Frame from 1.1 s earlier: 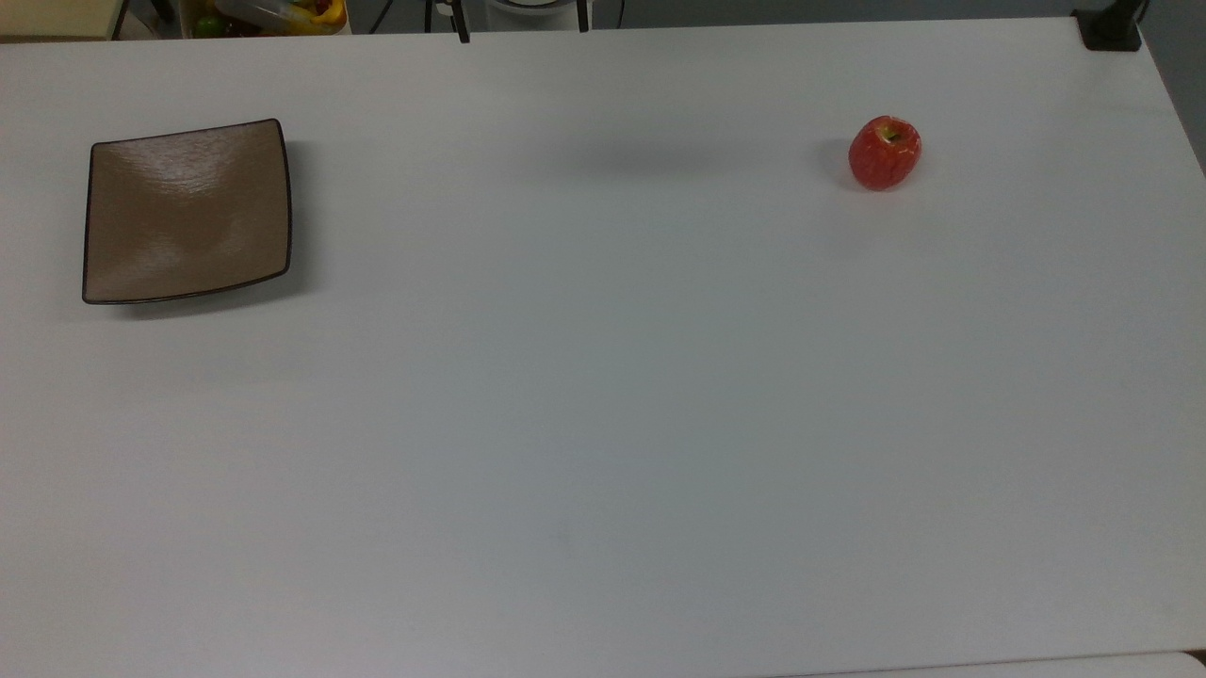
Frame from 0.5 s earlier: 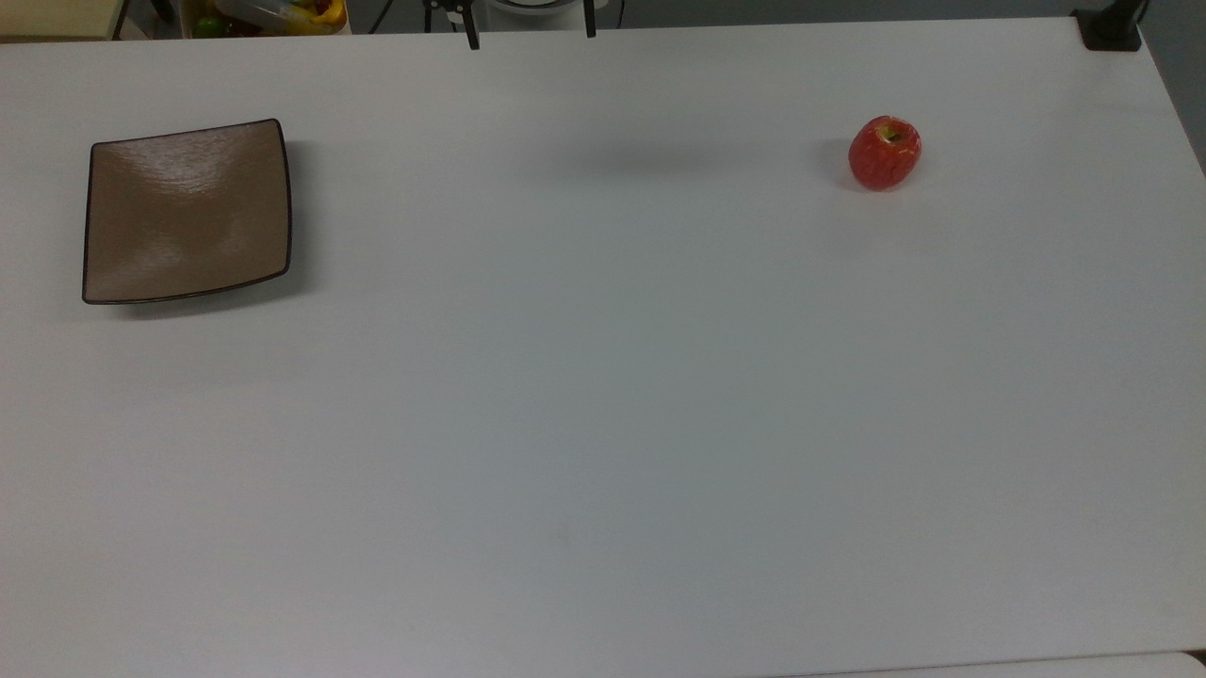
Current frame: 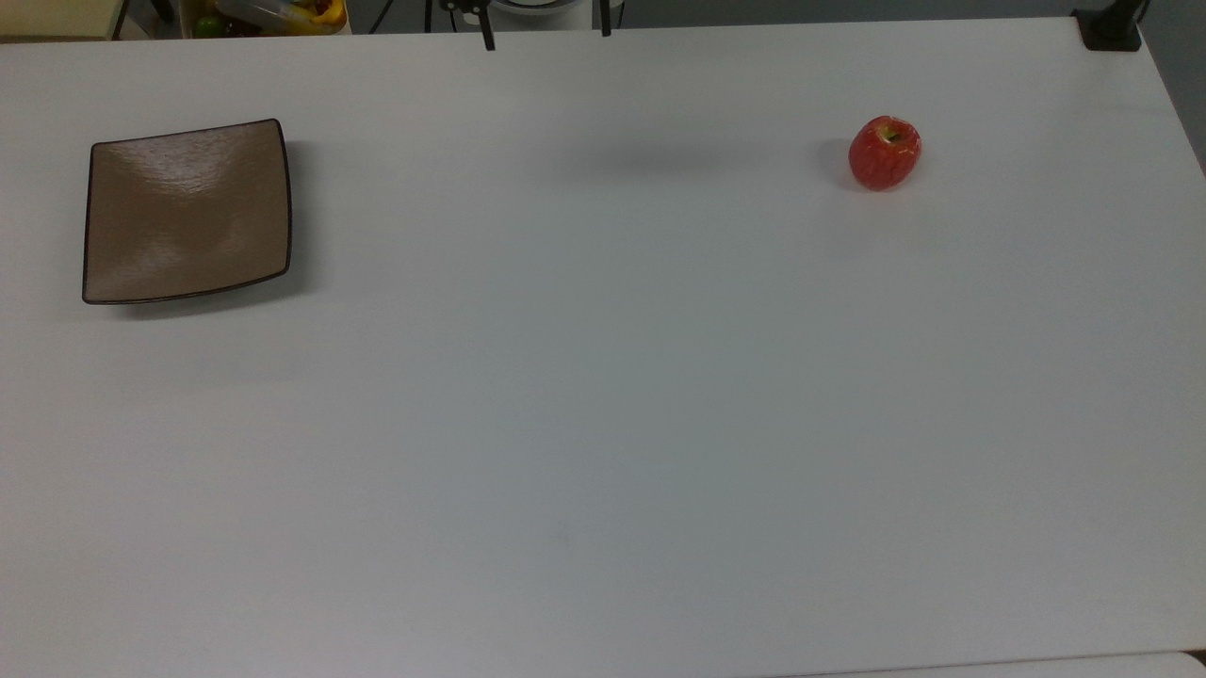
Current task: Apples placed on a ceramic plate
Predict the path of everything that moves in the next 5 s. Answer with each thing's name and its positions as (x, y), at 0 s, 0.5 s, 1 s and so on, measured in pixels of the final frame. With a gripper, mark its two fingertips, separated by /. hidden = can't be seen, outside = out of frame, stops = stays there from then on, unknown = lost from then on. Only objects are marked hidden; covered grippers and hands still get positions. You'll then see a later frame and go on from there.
red apple: (884, 153) (884, 153) (884, 153) (884, 153) (884, 153) (884, 153) (884, 153) (884, 153) (886, 152) (884, 137) (848, 57)
gripper: (495, 39)/(600, 27) (613, 29)/outside (814, 9)/outside (903, 54)/(966, 3) (904, 118)/(955, 75) (882, 154)/(929, 113) (867, 164)/(910, 124) (865, 166)/(897, 135) (865, 166)/(897, 135) (861, 148)/(899, 120) (810, 61)/(865, 39)

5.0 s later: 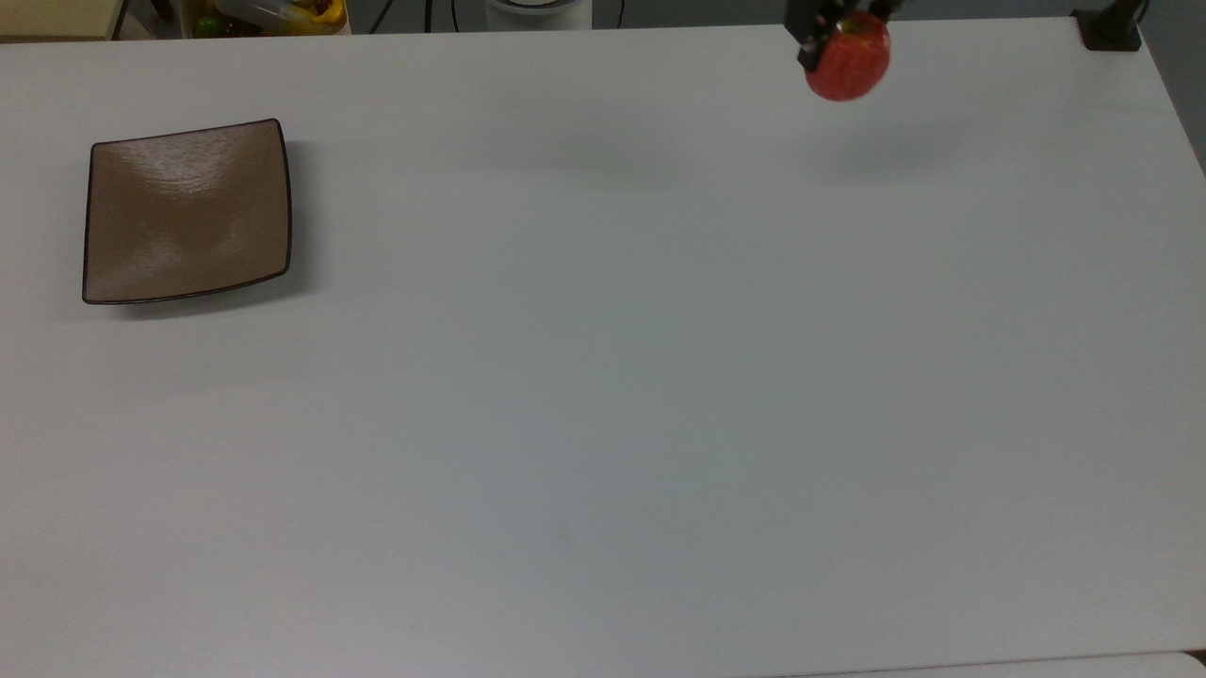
red apple: (848, 56) (717, 4) (548, 20) (335, 83) (222, 162) (196, 205) (195, 217) stops
gripper: (809, 61)/(865, 38) (673, 0)/outside (510, 11)/outside (287, 88)/(362, 74) (172, 171)/(243, 156) (154, 214)/(218, 197) (157, 221)/(229, 201) (123, 171)/(216, 163) (149, 22)/(251, 32) outside outside

